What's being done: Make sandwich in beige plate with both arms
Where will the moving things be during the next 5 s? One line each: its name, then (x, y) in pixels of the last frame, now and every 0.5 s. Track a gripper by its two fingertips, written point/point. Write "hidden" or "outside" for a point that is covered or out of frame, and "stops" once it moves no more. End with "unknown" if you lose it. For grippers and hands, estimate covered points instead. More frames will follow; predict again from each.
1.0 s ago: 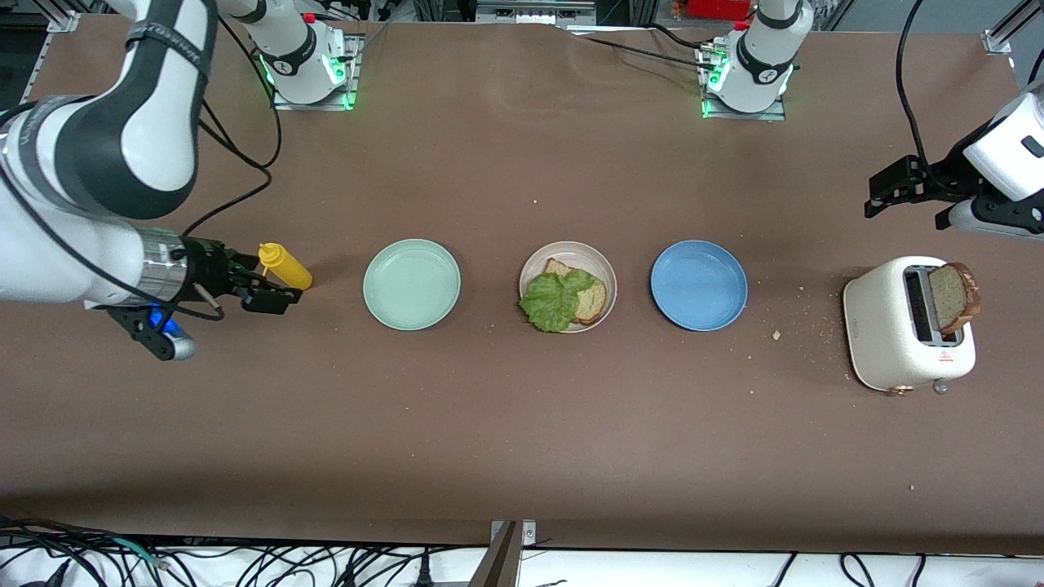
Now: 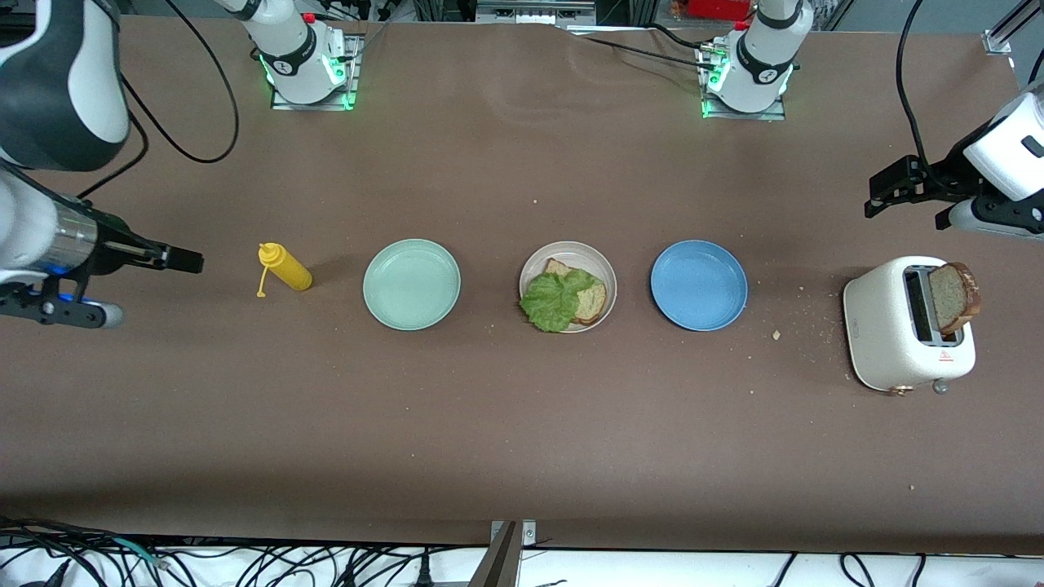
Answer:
brown-crusted bread slice: (949, 298) (949, 298) (949, 298) (949, 298) (952, 298) (961, 296) (961, 281) (865, 266) (744, 270) (622, 274) (566, 279)
robot's left gripper: (869, 211)/(934, 222) (869, 211)/(933, 222) (884, 238)/(946, 246) (947, 292)/(1008, 302) (944, 295)/(992, 302) (962, 295)/(970, 296) (1001, 270)/(1006, 271) (859, 253)/(863, 255) (698, 254)/(700, 256) (597, 274)/(598, 276) (575, 280)/(577, 284)
robot's right gripper: (139, 254)/(198, 264) (104, 235)/(163, 242) (93, 229)/(152, 238) stops

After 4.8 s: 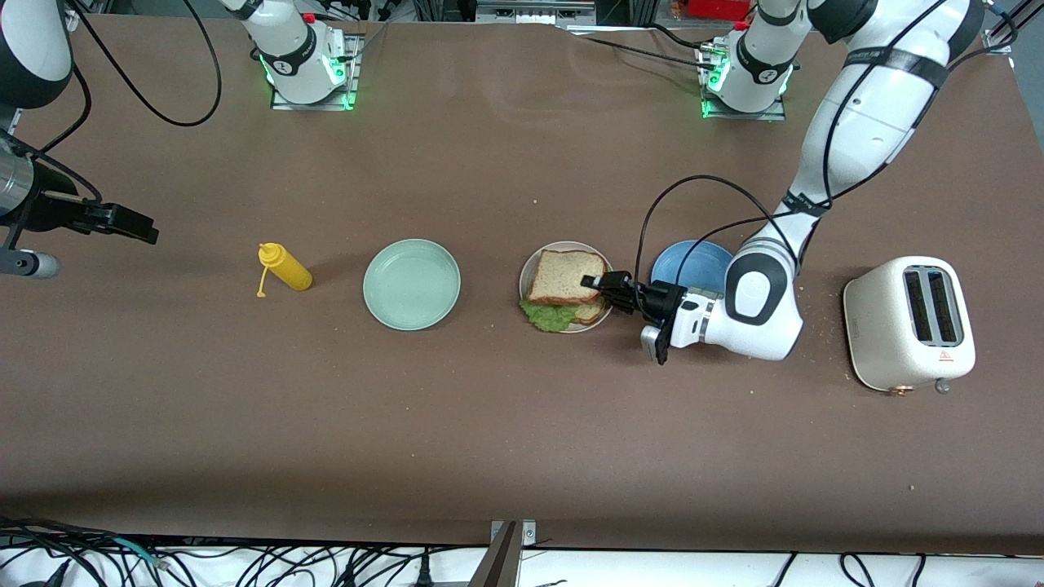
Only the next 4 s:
robot's left gripper: (582, 280)/(583, 282) (583, 283)/(588, 296) (632, 294)/(646, 321) (696, 292)/(730, 320) (795, 271)/(852, 296) (859, 208)/(928, 218) (863, 195)/(933, 202) stops

